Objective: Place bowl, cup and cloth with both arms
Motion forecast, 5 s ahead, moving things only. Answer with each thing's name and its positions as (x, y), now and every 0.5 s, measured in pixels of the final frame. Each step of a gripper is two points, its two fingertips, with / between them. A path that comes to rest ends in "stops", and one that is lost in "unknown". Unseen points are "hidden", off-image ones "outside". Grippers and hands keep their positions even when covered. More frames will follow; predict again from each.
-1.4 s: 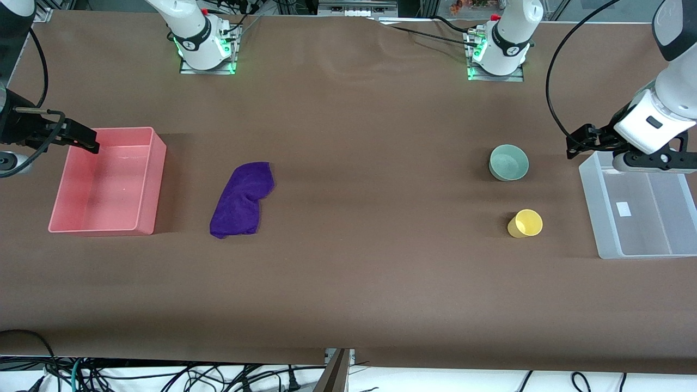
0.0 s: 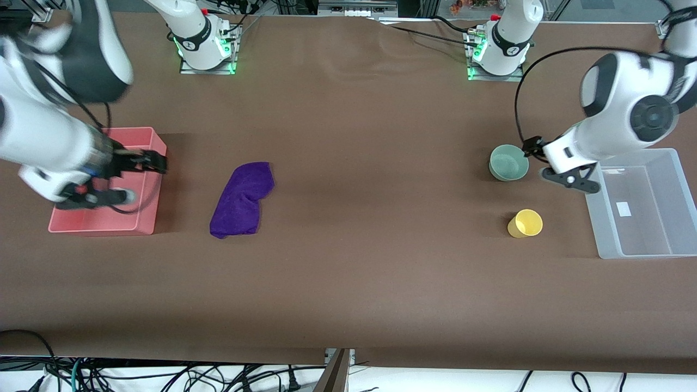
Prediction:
purple cloth: (242, 199) (242, 199) (242, 199) (237, 199) (221, 198) (174, 185) (104, 164) (119, 176) (124, 180) stops
green bowl: (509, 162) (509, 162) (507, 163) (505, 163) (504, 162) (540, 161) (604, 160) (629, 181) (631, 194) (631, 195) hidden
robot's left gripper: (527, 154)/(559, 164) (499, 161)/(524, 174) (504, 162)/(525, 176) (504, 162)/(525, 177) (513, 168)/(520, 173) (539, 171)/(540, 172) (623, 172)/(624, 172) (652, 194)/(652, 194) (648, 197)/(661, 207) (627, 205)/(655, 227) (548, 222)/(576, 234)
robot's right gripper: (121, 173)/(161, 170) (187, 202)/(220, 198) (220, 206)/(249, 203) (232, 205)/(251, 204) (231, 204)/(232, 204) (140, 176)/(142, 176) (84, 164)/(85, 163) (89, 173)/(103, 169) (68, 167)/(104, 153) (76, 150)/(120, 143) (37, 144)/(87, 139)

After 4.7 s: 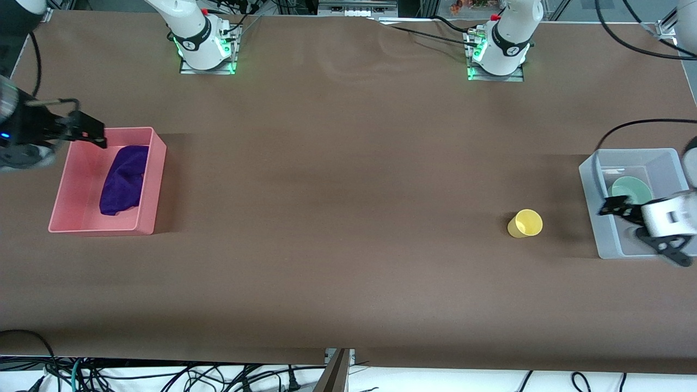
yellow cup: (525, 223) (524, 223) (523, 223) (572, 203) (634, 179) (633, 179) (634, 189) stops
robot's left gripper: (599, 212)/(629, 230) (534, 222)/(560, 232) (528, 225)/(538, 229) (548, 221)/(549, 221) (649, 183)/(650, 184) (647, 183)/(648, 184) (641, 182)/(654, 189) (647, 180)/(681, 197) (632, 174)/(671, 193) (591, 167)/(631, 177) (572, 152)/(612, 155)
robot's right gripper: (55, 151)/(103, 144) (37, 143)/(86, 136) stops

